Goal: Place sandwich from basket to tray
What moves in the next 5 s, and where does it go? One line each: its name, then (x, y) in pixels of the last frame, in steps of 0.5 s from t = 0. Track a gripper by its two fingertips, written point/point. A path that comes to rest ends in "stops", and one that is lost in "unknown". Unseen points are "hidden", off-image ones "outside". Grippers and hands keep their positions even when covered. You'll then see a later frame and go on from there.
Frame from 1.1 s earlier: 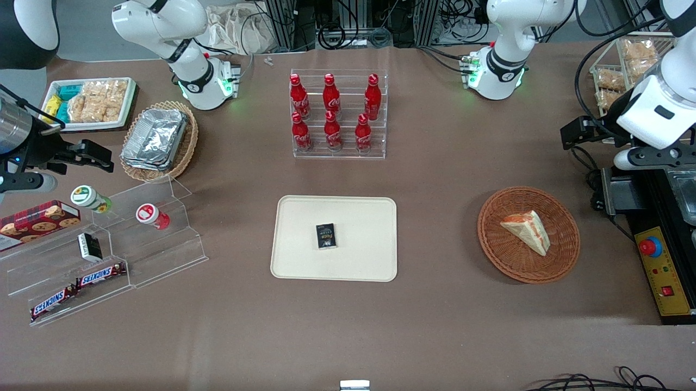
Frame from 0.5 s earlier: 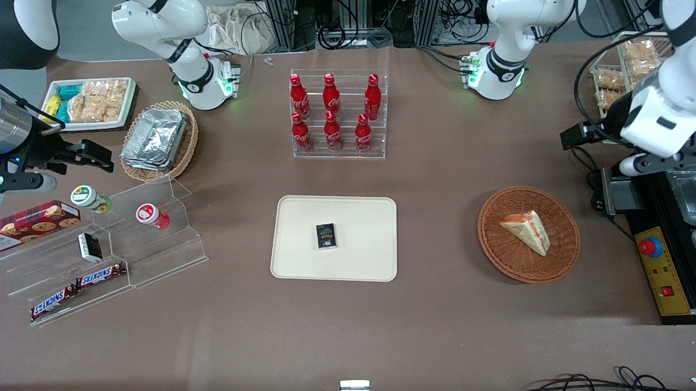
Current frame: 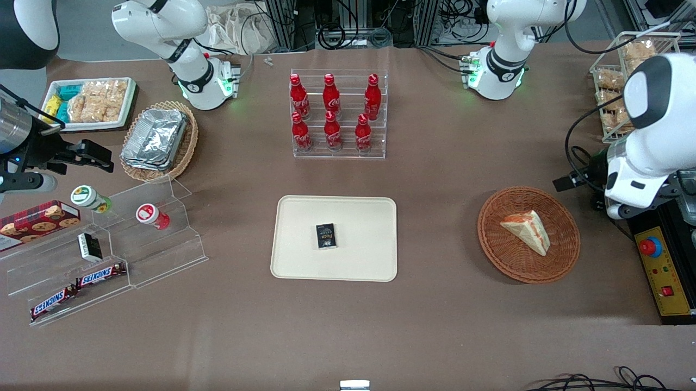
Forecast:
wrapped triangular sandwich: (527, 230) (527, 230) (527, 230) (527, 227) (507, 224) (459, 226) (412, 229) (381, 230) stops
gripper: (557, 189)/(590, 174) (538, 219)/(561, 201) (523, 234)/(542, 215) (526, 234)/(535, 224) (504, 208)/(510, 205) (418, 192)/(425, 191) (379, 213)/(386, 213) (379, 224)/(385, 225) (370, 233)/(397, 233) (417, 221)/(453, 216) (487, 204)/(527, 201)

